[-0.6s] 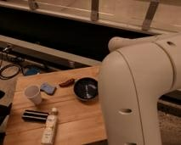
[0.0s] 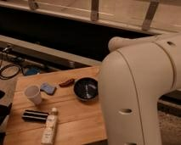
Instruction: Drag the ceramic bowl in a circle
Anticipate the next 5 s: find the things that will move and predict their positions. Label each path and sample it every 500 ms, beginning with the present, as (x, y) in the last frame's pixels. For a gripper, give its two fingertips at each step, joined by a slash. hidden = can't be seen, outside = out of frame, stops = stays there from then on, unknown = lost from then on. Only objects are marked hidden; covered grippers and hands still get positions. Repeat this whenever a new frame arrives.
robot's right gripper: (98, 76)/(115, 82) (98, 75)/(115, 82) (98, 75)/(115, 82) (98, 75)/(115, 82) (96, 77)/(114, 82) (92, 80)/(110, 85) (87, 85)/(105, 89) (85, 87)/(103, 91) (87, 84)/(104, 89) (92, 83)/(108, 89) (89, 88)/(106, 93)

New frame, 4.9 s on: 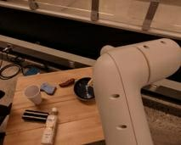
robot's right gripper: (89, 87)/(106, 93) (88, 90)/(105, 95) (91, 90)/(107, 96) (92, 88)/(108, 93) (87, 92)/(103, 95) (82, 91)/(99, 94) (92, 91)/(108, 95) (96, 92)/(112, 98) (92, 94)/(108, 98) (88, 96)/(100, 98) (91, 96)/(98, 97)

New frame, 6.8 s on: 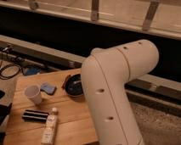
black ceramic bowl: (78, 85) (78, 91) (78, 96) (77, 97) (76, 97) (74, 96) (72, 96) (72, 95) (71, 94) (71, 94) (73, 92)
robot's right gripper: (90, 86)/(91, 86) (88, 94)/(89, 94) (90, 98)/(91, 98) (94, 94)/(95, 95) (89, 94)/(90, 94) (85, 95)/(86, 95) (86, 94)/(90, 95) (85, 91)/(86, 92) (85, 90)/(86, 90) (81, 90)/(87, 92) (86, 89)/(87, 89)

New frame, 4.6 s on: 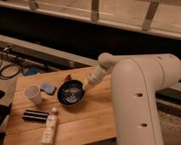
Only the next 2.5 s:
black ceramic bowl: (71, 93) (73, 91) (77, 90) (80, 88) (74, 89) (73, 89)
robot's right gripper: (81, 90)/(88, 91) (86, 89)/(88, 89) (89, 89)/(91, 90) (93, 88)/(95, 89) (83, 87)/(93, 90) (80, 86)/(90, 89)

